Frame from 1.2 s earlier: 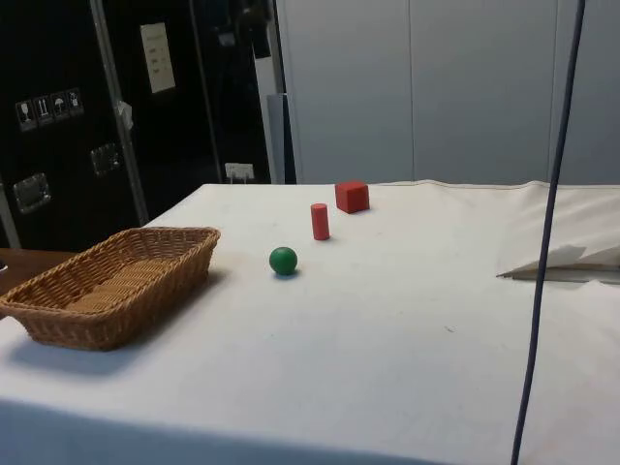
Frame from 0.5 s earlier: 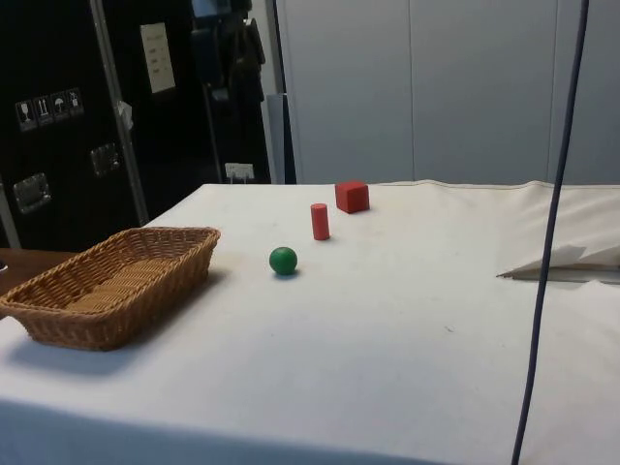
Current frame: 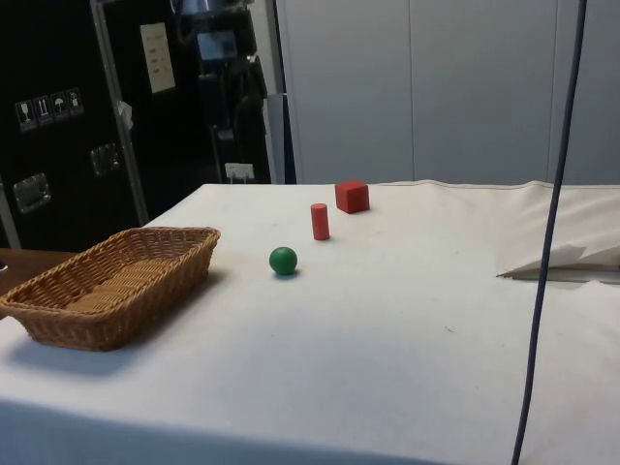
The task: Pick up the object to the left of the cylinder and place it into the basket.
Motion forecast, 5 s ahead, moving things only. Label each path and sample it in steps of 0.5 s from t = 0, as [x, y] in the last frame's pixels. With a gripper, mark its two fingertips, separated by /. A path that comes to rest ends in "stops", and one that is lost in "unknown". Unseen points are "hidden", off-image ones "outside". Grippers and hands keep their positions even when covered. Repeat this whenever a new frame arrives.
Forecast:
green ball: [283, 261] [283, 261] [283, 261] [283, 261] [283, 261] [283, 261] [283, 261] [286, 260] [281, 252] [261, 235] [239, 223]
black two-finger gripper: [230, 158]/[257, 134] [243, 181]/[267, 157] [255, 204]/[277, 180] [268, 228]/[288, 202] [271, 244]/[291, 219] [274, 260]/[294, 233] [276, 269]/[296, 244] [278, 270]/[292, 252] [274, 264]/[287, 247] [253, 247]/[267, 231] [231, 236]/[245, 219]

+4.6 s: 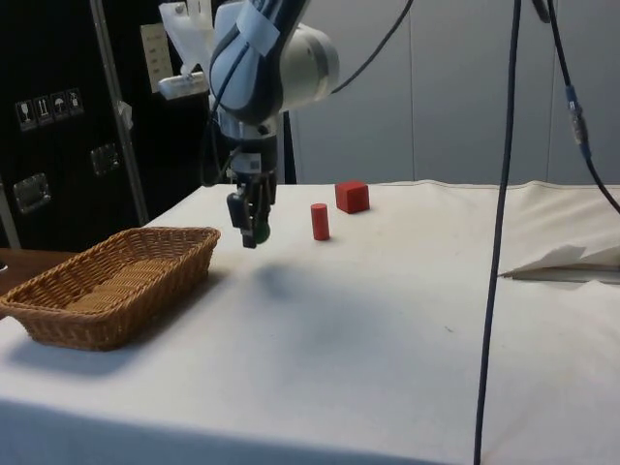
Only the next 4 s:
green ball: [257, 232] [234, 221] [201, 222] [166, 223] [140, 237] [134, 256] [132, 272] stops
black two-finger gripper: [249, 244]/[263, 228] [227, 234]/[241, 217] [193, 236]/[209, 218] [156, 237]/[173, 219] [129, 251]/[148, 233] [123, 271]/[142, 252] [116, 280]/[147, 254] [110, 268]/[145, 240] [99, 241]/[139, 216]

